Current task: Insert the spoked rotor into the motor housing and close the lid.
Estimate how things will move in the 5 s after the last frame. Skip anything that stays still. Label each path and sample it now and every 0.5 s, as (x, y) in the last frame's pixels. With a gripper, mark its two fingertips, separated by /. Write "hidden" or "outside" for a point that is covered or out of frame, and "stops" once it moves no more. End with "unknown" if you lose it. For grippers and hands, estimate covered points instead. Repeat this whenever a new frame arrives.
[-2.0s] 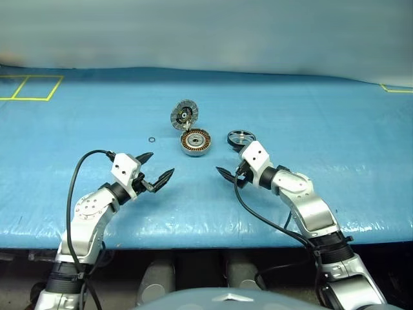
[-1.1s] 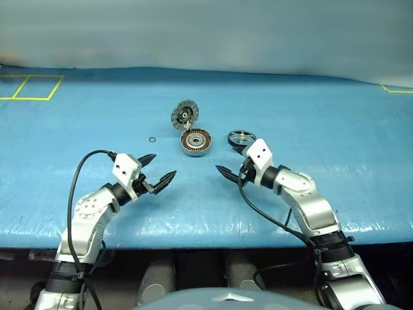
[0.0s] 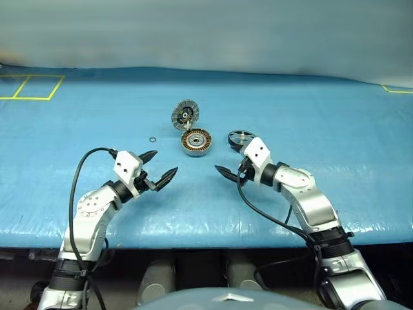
motor housing with copper coils: (196, 142) (195, 142) (193, 142) (192, 143) (191, 143) (190, 144) (190, 146) (187, 165) (189, 170) (186, 177) (183, 180)
round metal motor lid: (185, 115) (184, 115) (181, 115) (180, 116) (179, 116) (178, 117) (177, 119) (184, 134) (189, 139) (186, 146) (179, 149)
spoked rotor: (242, 139) (241, 139) (238, 139) (237, 139) stops
left gripper: (157, 151)/(178, 167) (159, 152)/(180, 167) (157, 160)/(178, 173) (150, 169)/(173, 181) (148, 172)/(171, 184) (146, 173)/(169, 184) (145, 171)/(168, 183) (141, 169)/(165, 182) (132, 174)/(156, 187) stops
right gripper: (214, 165)/(230, 146) (212, 167)/(222, 143) (201, 164)/(204, 134) (197, 162)/(200, 132) (195, 160)/(199, 132) (193, 160)/(198, 135) (190, 160)/(195, 140) (181, 180)/(193, 161) (183, 185)/(195, 165) (175, 194)/(190, 170) (160, 200)/(183, 170)

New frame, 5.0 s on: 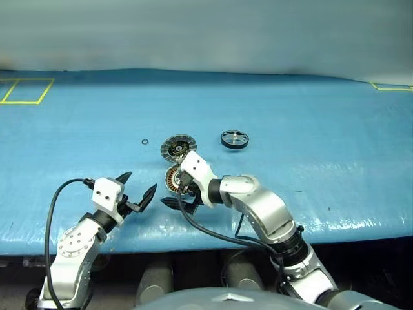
small black washer: (146, 141) (146, 141) (146, 141) hidden hidden hidden (143, 158) (169, 166) (183, 170) (184, 172) (186, 175)
left gripper: (132, 172)/(157, 183) (137, 158)/(161, 171) (125, 140)/(149, 149) (128, 138)/(151, 144) (136, 139)/(155, 143) (141, 142)/(155, 145) (139, 157)/(145, 159) (167, 164)/(172, 169) (181, 167)/(185, 173) (183, 169)/(187, 176) (185, 171)/(189, 178)
right gripper: (160, 200)/(183, 170) (185, 179)/(202, 156) (201, 174)/(217, 158) (202, 172)/(219, 157) (203, 171)/(220, 157) (203, 172)/(220, 157) (201, 174)/(218, 158) (201, 195)/(213, 172) stops

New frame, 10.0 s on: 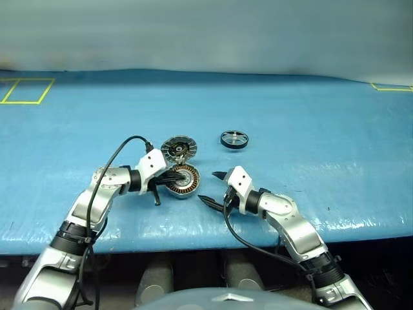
spoked rotor: (235, 139) (235, 139) (235, 139) (235, 140) (233, 141) (233, 142) (232, 142) (233, 142) (232, 141) (233, 141) (229, 146)
left gripper: (183, 176)/(185, 178) (181, 172)/(183, 174) (179, 178)/(180, 180) (179, 178)/(180, 180) (178, 178)/(179, 180) (178, 178)/(179, 180) (177, 178)/(178, 180) stops
right gripper: (197, 195)/(212, 173) (197, 194)/(212, 172) (218, 143)/(239, 134) (225, 136)/(245, 130) (230, 143)/(247, 133) (228, 144)/(245, 134) (227, 145)/(242, 135) (228, 145)/(240, 137) (229, 146)/(238, 138) (229, 147)/(237, 140) (226, 152)/(233, 145)

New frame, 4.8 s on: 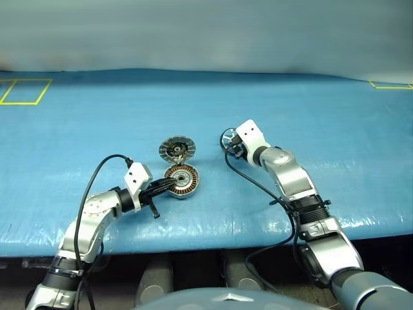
spoked rotor: (234, 141) (222, 152) (211, 163) (200, 168) (194, 170) (187, 172) (183, 177) stops
left gripper: (176, 179)/(177, 181) (172, 177)/(173, 179) (168, 176)/(169, 178) (168, 179)/(169, 181) (167, 182)/(169, 184) (167, 185)/(168, 187) (165, 187)/(166, 188) (164, 187)/(165, 189) (164, 187)/(165, 189) (155, 176)/(156, 178) (152, 148)/(154, 150)
right gripper: (229, 147)/(237, 140) (221, 159)/(226, 151) (213, 170)/(216, 163) (204, 177)/(207, 167) (198, 178)/(201, 168) (194, 180)/(197, 168) (192, 181)/(198, 165) (186, 172)/(190, 164) (180, 170)/(182, 168) (189, 166)/(191, 164) (205, 170)/(206, 168)

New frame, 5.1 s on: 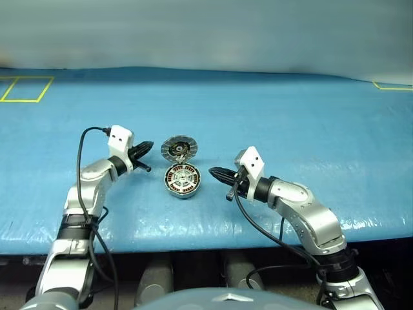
round metal motor lid: (178, 149) (179, 149) (181, 154) (185, 168) (187, 177) (186, 177) (185, 178) (185, 178) (185, 178) (180, 181) (178, 180)
left gripper: (152, 141)/(154, 143) (176, 119)/(177, 121) (184, 140)/(185, 142) (189, 159)/(190, 162) (191, 174)/(191, 176) (180, 174)/(181, 176) (168, 173)/(170, 176) (165, 178)/(166, 180) (160, 178)/(161, 180) (157, 180)/(159, 182) (156, 181)/(157, 183)
right gripper: (208, 171)/(210, 169) (210, 171)/(211, 169) (212, 170)/(214, 168) (215, 170)/(216, 168) (213, 167)/(216, 164) (195, 166)/(206, 155) (177, 181)/(188, 167) (175, 187)/(188, 165) (176, 183)/(187, 165) (171, 186)/(183, 167) (168, 184)/(181, 165)

